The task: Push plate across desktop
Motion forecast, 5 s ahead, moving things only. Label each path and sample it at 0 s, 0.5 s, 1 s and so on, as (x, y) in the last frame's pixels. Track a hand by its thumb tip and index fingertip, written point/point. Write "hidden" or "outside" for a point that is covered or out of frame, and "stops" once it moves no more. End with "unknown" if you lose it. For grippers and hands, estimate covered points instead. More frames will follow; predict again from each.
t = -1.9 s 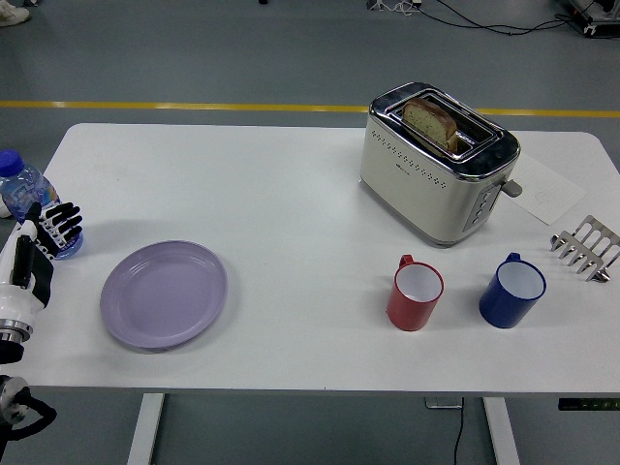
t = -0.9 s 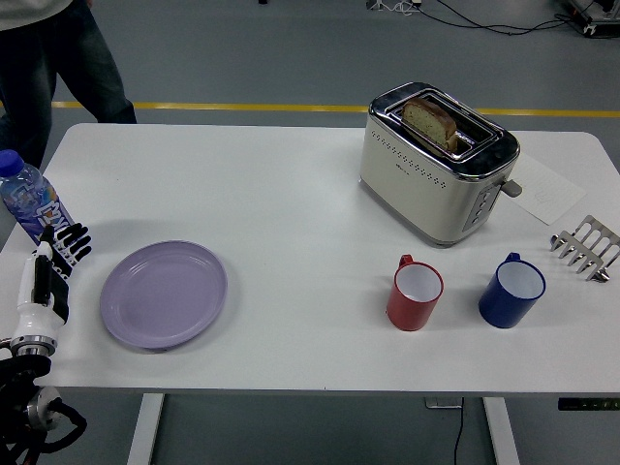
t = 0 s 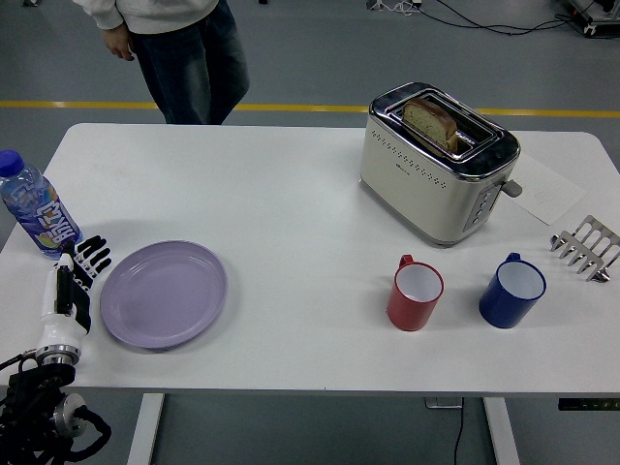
purple plate: (164, 294) (166, 294) (178, 294) (196, 293) (214, 293) (232, 296) (246, 297) (261, 300) (270, 300) (279, 301) (281, 302)
black and white robot hand: (70, 242)/(99, 237) (88, 247)/(116, 243) (102, 245)/(130, 242) (121, 238)/(148, 236) (141, 236)/(169, 234) (163, 235)/(190, 235) (181, 233)/(207, 235) (198, 234)/(224, 236) (207, 230)/(234, 233) (217, 229)/(244, 232) (217, 226)/(244, 229)
human hand on the left: (134, 50)/(132, 59) (180, 15)/(178, 20) outside outside outside outside outside outside outside outside outside

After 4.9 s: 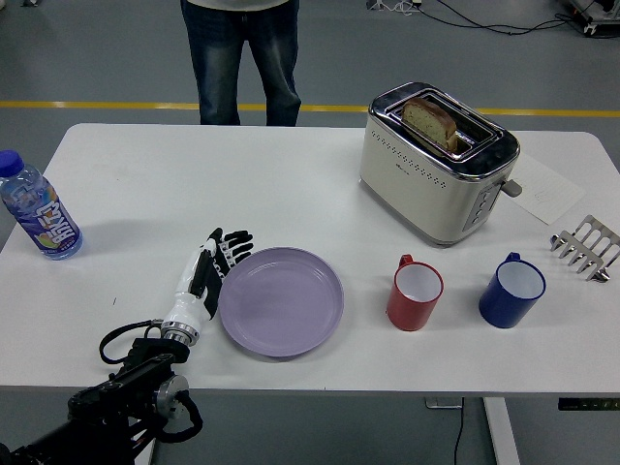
black and white robot hand: (219, 230)/(246, 232) (207, 213)/(234, 216) (180, 180)/(209, 185) (102, 146)/(139, 145) outside outside outside (0, 212)/(13, 208) (0, 210)/(9, 200) (30, 215)/(55, 207) (53, 209)/(91, 204)

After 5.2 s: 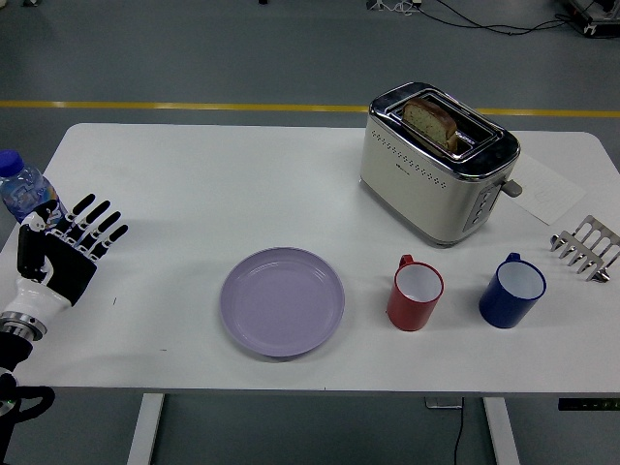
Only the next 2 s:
black and white robot hand: (55, 202)/(93, 197) (36, 204)/(74, 196) (29, 206)/(66, 197) (32, 208)/(70, 200) (35, 209)/(73, 201)

